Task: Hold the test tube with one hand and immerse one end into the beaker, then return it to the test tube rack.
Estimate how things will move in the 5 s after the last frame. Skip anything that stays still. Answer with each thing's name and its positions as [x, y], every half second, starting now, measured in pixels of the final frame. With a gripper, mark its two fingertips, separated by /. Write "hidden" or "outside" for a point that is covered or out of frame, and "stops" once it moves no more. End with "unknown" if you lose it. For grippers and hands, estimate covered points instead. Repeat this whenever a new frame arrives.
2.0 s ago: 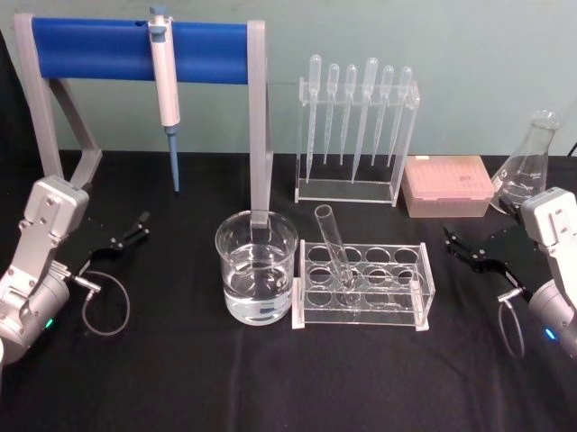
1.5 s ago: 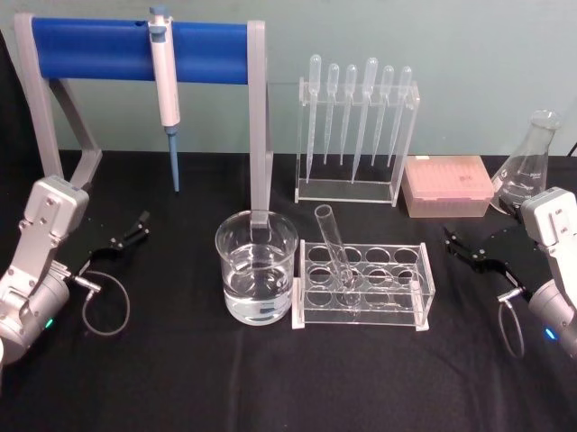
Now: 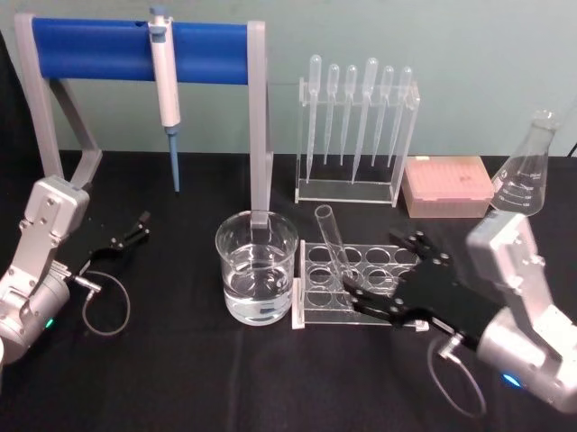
glass test tube: [339, 260] [339, 260] [341, 252] [346, 232] [351, 214] [357, 203] [364, 192] [366, 187] stops
robot's right gripper: [345, 285]/[389, 239] [306, 267]/[345, 219] [308, 250]/[330, 221] [318, 233]/[327, 221] [344, 171]/[356, 161] [356, 153]/[369, 144] [353, 159]/[365, 150] stops

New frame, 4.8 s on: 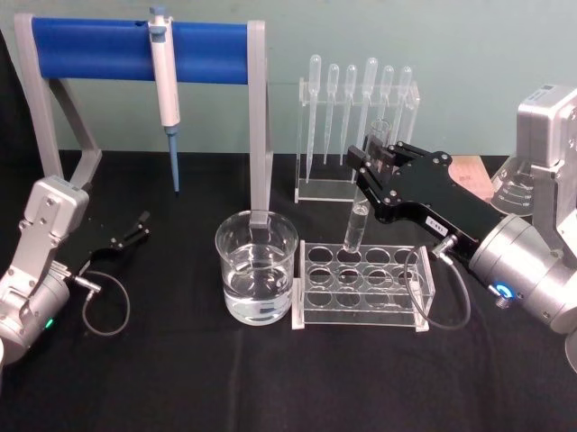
glass test tube: [366, 187] [366, 187] [366, 187] [366, 187] [360, 179] [315, 180] [260, 185] [256, 231] stops
robot's right gripper: [353, 158]/[365, 149] [353, 158]/[365, 150] [353, 158]/[365, 150] [353, 158]/[365, 150] [349, 155]/[361, 146] [281, 134]/[293, 124] [241, 164]/[252, 153] [238, 211]/[248, 201] stops

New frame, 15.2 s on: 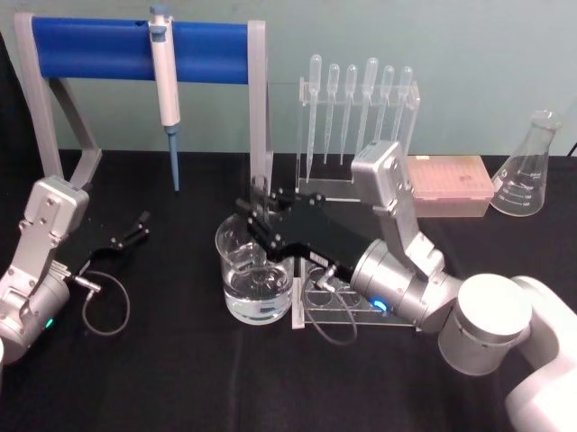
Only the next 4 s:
glass test tube: [259, 230] [284, 179] [325, 164] [343, 199] [357, 232] [351, 250] [345, 257] [340, 248] [340, 248]
robot's right gripper: [242, 207]/[252, 197] [254, 133]/[266, 121] [341, 135]/[354, 125] [349, 188]/[362, 179] [342, 209]/[354, 199] [335, 230]/[346, 220] [327, 245]/[347, 226] [370, 279]/[415, 243] [471, 248]/[530, 226]

